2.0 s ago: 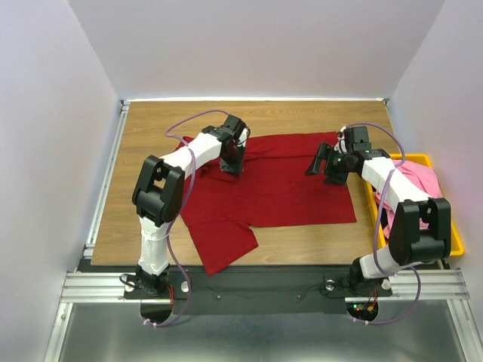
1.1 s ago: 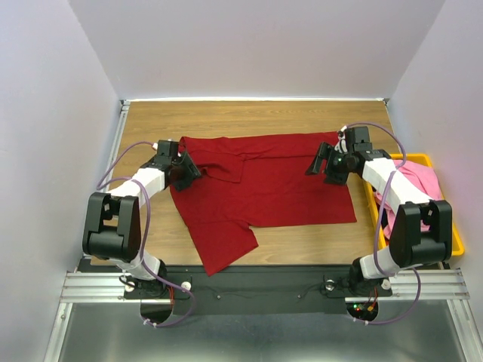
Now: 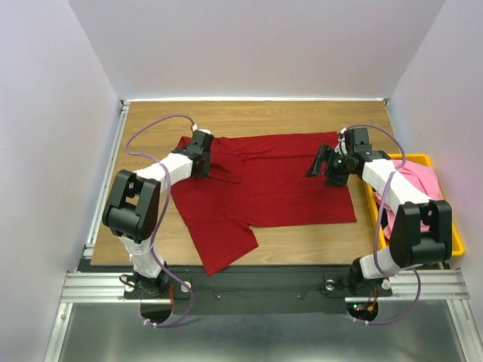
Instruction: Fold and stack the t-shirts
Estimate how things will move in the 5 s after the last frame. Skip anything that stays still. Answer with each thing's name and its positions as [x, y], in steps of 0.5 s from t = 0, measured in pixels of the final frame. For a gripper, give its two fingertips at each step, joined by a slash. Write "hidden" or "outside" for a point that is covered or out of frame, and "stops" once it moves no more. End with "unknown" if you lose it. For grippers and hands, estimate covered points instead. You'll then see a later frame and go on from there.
dark red t-shirt: [254, 189] [254, 189] [254, 189] [254, 189] [254, 189] [254, 189] [253, 189] [248, 190] [246, 190] [245, 189] [243, 186]
robot's left gripper: [192, 172]/[201, 173] [198, 174]/[199, 174] [197, 174]/[197, 174] [198, 183]/[201, 183] [180, 167]/[193, 166] [189, 137]/[190, 137] [183, 148]/[183, 148] [171, 152]/[177, 148] [171, 143]/[176, 140] [171, 149]/[176, 146] [166, 137]/[179, 130]
robot's right gripper: [306, 176]/[322, 183] [306, 176]/[322, 183] [306, 176]/[322, 183] [305, 175]/[322, 182] [310, 148]/[326, 154] [313, 134]/[322, 138] [315, 139]/[323, 144] [316, 135]/[324, 140] [305, 120]/[312, 125] [307, 126]/[312, 132] [315, 122]/[321, 129]

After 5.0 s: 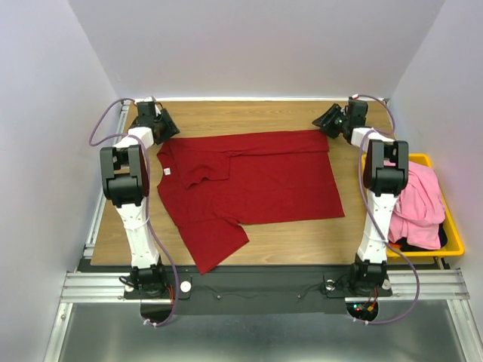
dark red t-shirt: [243, 186] [243, 186] [243, 186] [243, 186] [243, 186] [244, 186] [244, 186] [244, 186] [244, 186] [243, 183] [240, 177]
robot's left gripper: [167, 137]/[179, 131] [136, 151]/[158, 138] [156, 210]/[172, 200] [169, 216]/[179, 212] [172, 224]/[181, 219] [173, 225]/[177, 223] [175, 223]/[175, 223] [176, 221]/[176, 221] [176, 218]/[176, 218] [170, 214]/[170, 214] [167, 199]/[167, 199]
robot's right gripper: [314, 123]/[321, 129] [321, 129]/[334, 134] [328, 188]/[343, 193] [334, 203]/[348, 208] [333, 202]/[347, 207] [332, 200]/[346, 206] [333, 206]/[346, 212] [338, 213]/[349, 219] [343, 214]/[347, 215] [344, 201]/[344, 201] [340, 177]/[340, 177]

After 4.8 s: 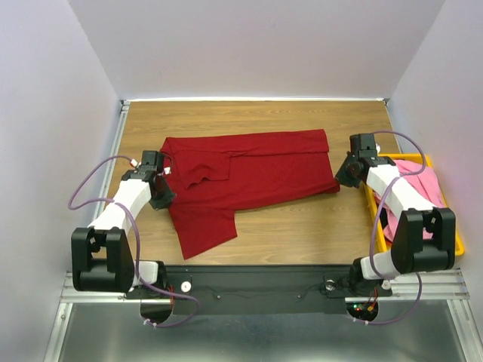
dark red t-shirt: [241, 179] [239, 173] [239, 172] [239, 170] [239, 170] [239, 170] [239, 170] [239, 170] [239, 170] [244, 166] [244, 165]
robot's left gripper: [168, 206]/[168, 206] [168, 192]/[168, 192] [170, 189]/[170, 189] [170, 183]/[170, 183] [167, 186]/[179, 180] [169, 198]/[185, 191] [176, 217]/[193, 210] [180, 219]/[189, 215] [186, 216]/[186, 216] [186, 182]/[186, 182] [189, 160]/[189, 160]
robot's right gripper: [341, 181]/[341, 181] [338, 173]/[338, 173] [337, 174]/[337, 174] [337, 175]/[337, 175] [331, 170]/[340, 175] [300, 161]/[313, 164] [244, 207]/[254, 205] [225, 215]/[233, 212] [229, 213]/[229, 213] [225, 193]/[225, 193] [229, 160]/[229, 160]

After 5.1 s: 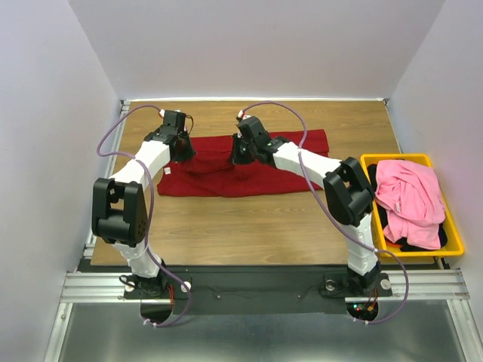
robot's left gripper: [190, 157]/[190, 157] [192, 157]/[192, 157] [195, 151]/[195, 151] [184, 146]/[199, 140] [171, 178]/[174, 176] [168, 188]/[168, 188] [166, 188]/[166, 188] [164, 190]/[167, 188] [175, 154]/[198, 150] [189, 157]/[211, 162] [186, 154]/[205, 160]
robot's right gripper: [229, 161]/[229, 161] [235, 161]/[235, 161] [238, 158]/[239, 158] [234, 159]/[247, 157] [229, 159]/[239, 150] [227, 166]/[235, 156] [231, 157]/[241, 148] [253, 138]/[265, 134] [265, 152]/[282, 146] [277, 174]/[299, 169] [281, 175]/[302, 171]

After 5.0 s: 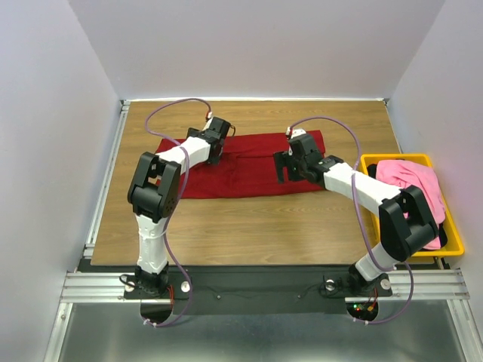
robot's left gripper: [186, 154]/[205, 160] [187, 135]/[205, 140] [168, 147]/[182, 145] [164, 191]/[166, 190] [160, 187]/[162, 185] [157, 195]/[158, 194] [156, 196]/[158, 194] [153, 200]/[156, 197] [212, 176]/[217, 174] [229, 194]/[232, 194] [224, 193]/[226, 192]
robot's right gripper: [281, 175]/[302, 171] [283, 173]/[305, 169] [307, 169]/[323, 172] [314, 178]/[319, 181] [321, 180]/[324, 182] [320, 165]/[322, 167] [316, 171]/[316, 171] [319, 165]/[322, 166] [258, 173]/[262, 174] [261, 189]/[264, 190] [292, 182]/[295, 185]

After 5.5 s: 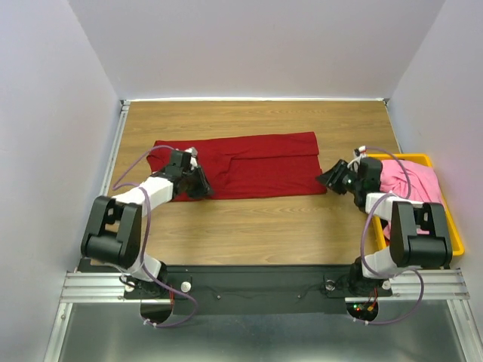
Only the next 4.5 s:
dark red t-shirt: [235, 167] [237, 165] [239, 162] [216, 162] [213, 166] [213, 166] [212, 167] [210, 171] stops
robot's left gripper: [209, 193]/[213, 192] [181, 181]/[195, 174] [178, 167]/[192, 161] [169, 135]/[184, 132] [165, 132]/[182, 130] [152, 124]/[169, 119] [156, 140]/[171, 136] [152, 136]/[169, 132] [152, 154]/[175, 144] [182, 232]/[200, 223]
robot's right gripper: [316, 177]/[320, 180] [299, 169]/[309, 170] [299, 187]/[310, 187] [249, 223]/[260, 219] [229, 230]/[240, 225] [266, 186]/[274, 184] [270, 201]/[276, 200] [256, 217]/[265, 215] [273, 182]/[289, 181] [277, 196]/[292, 195]

